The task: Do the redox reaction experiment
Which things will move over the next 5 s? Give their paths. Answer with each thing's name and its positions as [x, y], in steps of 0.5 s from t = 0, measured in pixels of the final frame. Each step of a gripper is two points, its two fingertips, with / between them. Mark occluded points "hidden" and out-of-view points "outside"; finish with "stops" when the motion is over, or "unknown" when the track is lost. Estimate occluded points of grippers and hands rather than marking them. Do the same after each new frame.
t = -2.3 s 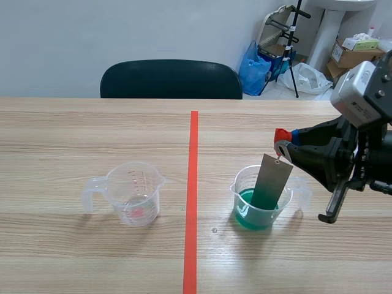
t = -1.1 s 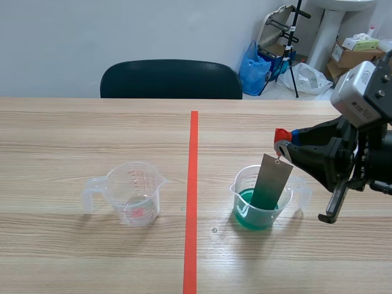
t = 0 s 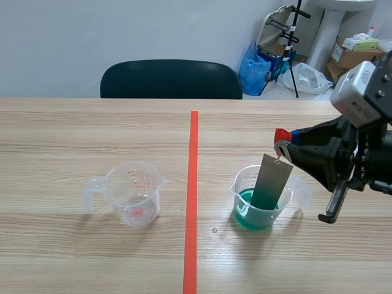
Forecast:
metal plate with red clip: [272, 178] [272, 178] [271, 178] [273, 169] [276, 155] [276, 141] [276, 121] [281, 112] [286, 105] stops
robot's right gripper: [285, 141]/[285, 140] [285, 141]/[285, 140] [284, 141]/[284, 140] [285, 128]/[286, 127] [291, 111]/[292, 110] [294, 92]/[295, 91] [296, 63]/[297, 62] [302, 37]/[303, 36] [310, 32]/[311, 31] [310, 36]/[311, 35] [310, 36]/[311, 35]

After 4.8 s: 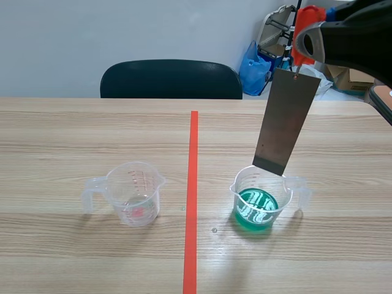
robot's left gripper: outside outside outside outside outside outside outside outside outside [97, 150]/[121, 183] [191, 154]/[192, 155]

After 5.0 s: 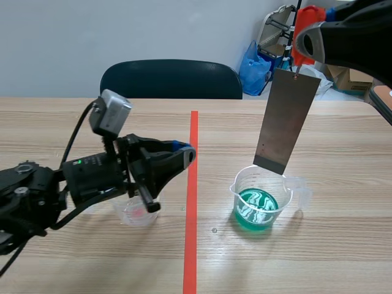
robot's left gripper: [191, 154]/[192, 155] [218, 162]/[218, 162] [216, 174]/[216, 174] [209, 170]/[209, 170] [202, 182]/[202, 182] [203, 168]/[203, 168] [203, 168]/[203, 168] [136, 181]/[136, 181] outside outside outside

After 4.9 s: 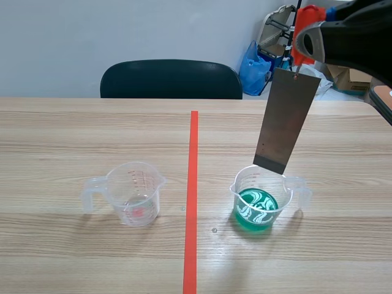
metal plate with red clip: [288, 104] [288, 102] [288, 102] [288, 102] [288, 102] [288, 102] [288, 102] [288, 102] [288, 102] [260, 94] [223, 92]
robot's right gripper: [310, 35]/[311, 34] [310, 34]/[311, 33] [310, 34]/[311, 33] [310, 34]/[311, 33] [310, 34]/[311, 33] [310, 34]/[311, 33] [310, 34]/[311, 33] [310, 34]/[311, 33] [310, 34]/[311, 33] [290, 21]/[291, 20] [231, 11]/[231, 10]

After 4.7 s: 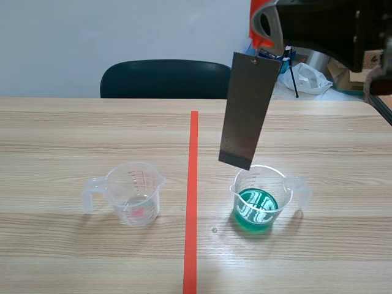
metal plate with red clip: [249, 91] [206, 92] [163, 94] [131, 97] [117, 104] [110, 108] [110, 108] [112, 110] [112, 119] [109, 121] [106, 117]
robot's right gripper: [269, 16]/[270, 15] [201, 12]/[202, 10] [144, 23]/[144, 22] [115, 34]/[116, 33] [89, 37]/[90, 36] [95, 44]/[96, 43] [95, 44]/[96, 43] [95, 44]/[96, 43] [99, 53]/[99, 53] [92, 52]/[93, 51] [92, 52]/[93, 51]

